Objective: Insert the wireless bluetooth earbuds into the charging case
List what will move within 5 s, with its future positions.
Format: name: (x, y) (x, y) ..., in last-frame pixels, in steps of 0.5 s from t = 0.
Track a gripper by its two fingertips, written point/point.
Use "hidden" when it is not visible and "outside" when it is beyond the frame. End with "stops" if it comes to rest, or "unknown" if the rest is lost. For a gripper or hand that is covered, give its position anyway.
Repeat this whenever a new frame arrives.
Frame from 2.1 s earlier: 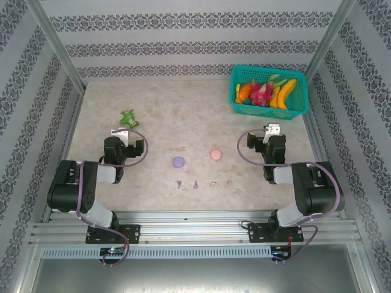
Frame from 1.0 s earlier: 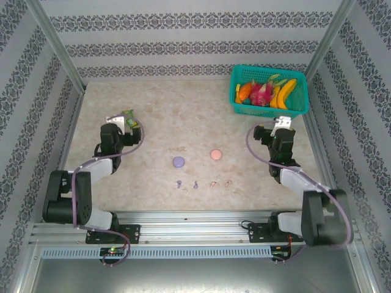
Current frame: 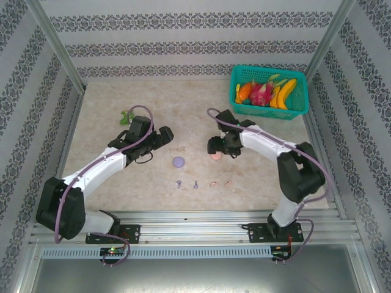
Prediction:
pink round charging case: (216, 154) (216, 154) (216, 154) (216, 154) (216, 151) (218, 144) (220, 136) stops
robot's left gripper: (152, 145)/(170, 135) (154, 149)/(172, 140) (157, 150)/(174, 140) (159, 148)/(177, 140) (162, 145)/(179, 135) (187, 142)/(203, 137) (207, 146)/(218, 145) (210, 141)/(220, 140) (214, 139)/(221, 137) stops
robot's right gripper: (213, 151)/(228, 152) (209, 155)/(224, 155) (212, 156)/(224, 156) (213, 156)/(223, 156) (208, 150)/(217, 152) (215, 132)/(222, 138) (218, 131)/(222, 139) (218, 132)/(222, 140) (217, 132)/(221, 141) stops

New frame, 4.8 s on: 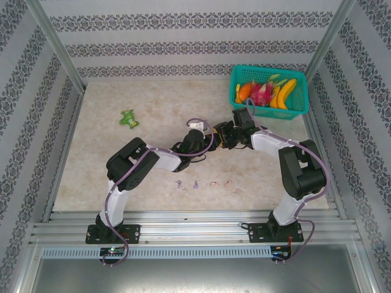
pink round charging case: (219, 138) (219, 138) (213, 138) (213, 136) (213, 135) (211, 135) (212, 132) (212, 131) (210, 131) stops
robot's left gripper: (216, 137)/(219, 136) (216, 137)/(219, 136) (212, 141)/(214, 140) (212, 134)/(214, 133) (212, 137)/(213, 137) (210, 138)/(212, 138) (211, 134)/(213, 134) (211, 134)/(213, 134) (210, 133)/(212, 133) stops
robot's right gripper: (215, 131)/(218, 140) (214, 130)/(218, 141) (231, 121)/(236, 134) (224, 127)/(231, 135) (218, 130)/(225, 136) (216, 136)/(222, 141) (219, 139)/(225, 145) (218, 133)/(224, 138) (219, 127)/(224, 137) (210, 119)/(214, 133) (206, 122)/(209, 135)

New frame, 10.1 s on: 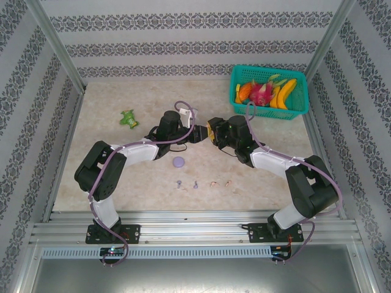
robot's right gripper: (208, 123)/(209, 132) (215, 117)/(217, 131) (224, 123)/(231, 130) (211, 134)/(218, 138) (216, 132)/(222, 136) (217, 131)/(223, 134) (211, 131)/(217, 134) (214, 130)/(219, 134) (217, 135)/(222, 138) (216, 134)/(219, 136) (216, 134)/(220, 136)

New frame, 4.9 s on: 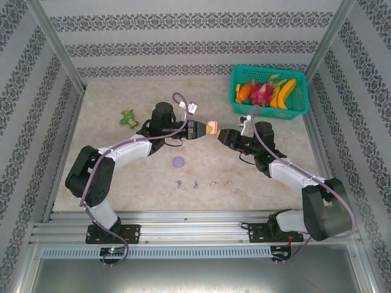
pink round charging case: (212, 128) (212, 129) (213, 128) (214, 129) (213, 128) (214, 127) (214, 127) (214, 127) (205, 131) (200, 139) (199, 139)
robot's left gripper: (210, 129)/(211, 130) (210, 130)/(211, 131) (211, 129)/(212, 129) (212, 130)/(213, 131) (212, 130)/(213, 130) (212, 129)/(213, 129) (212, 129)/(214, 129) (207, 130)/(215, 131) (194, 113)/(205, 118) (193, 132)/(199, 134) (194, 139)/(198, 140)
robot's right gripper: (216, 134)/(219, 136) (220, 133)/(223, 135) (217, 133)/(220, 135) (215, 134)/(218, 135) (215, 132)/(217, 133) (215, 131)/(217, 132) (216, 130)/(216, 130) (217, 129)/(217, 129) (211, 133)/(211, 133) (206, 138)/(206, 138) (203, 139)/(203, 139)

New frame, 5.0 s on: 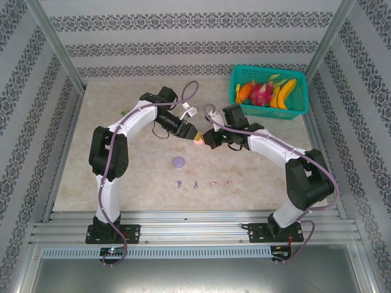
pink round charging case: (199, 139) (199, 138) (199, 138) (199, 137) (198, 138) (193, 135) (180, 126) (178, 115) stops
robot's left gripper: (194, 139)/(198, 140) (196, 140)/(199, 141) (197, 141)/(198, 141) (197, 140)/(199, 140) (198, 140)/(199, 140) (195, 143)/(196, 144) (181, 130)/(184, 132) (179, 118)/(182, 120) (183, 119)/(185, 121) stops
robot's right gripper: (203, 139)/(203, 139) (203, 138)/(203, 138) (203, 138)/(203, 138) (203, 137)/(203, 137) (203, 137)/(203, 137) (216, 131)/(225, 130) (218, 158)/(229, 158) (210, 183)/(221, 178) (210, 187)/(221, 182) (210, 187)/(219, 181) (213, 186)/(221, 182)

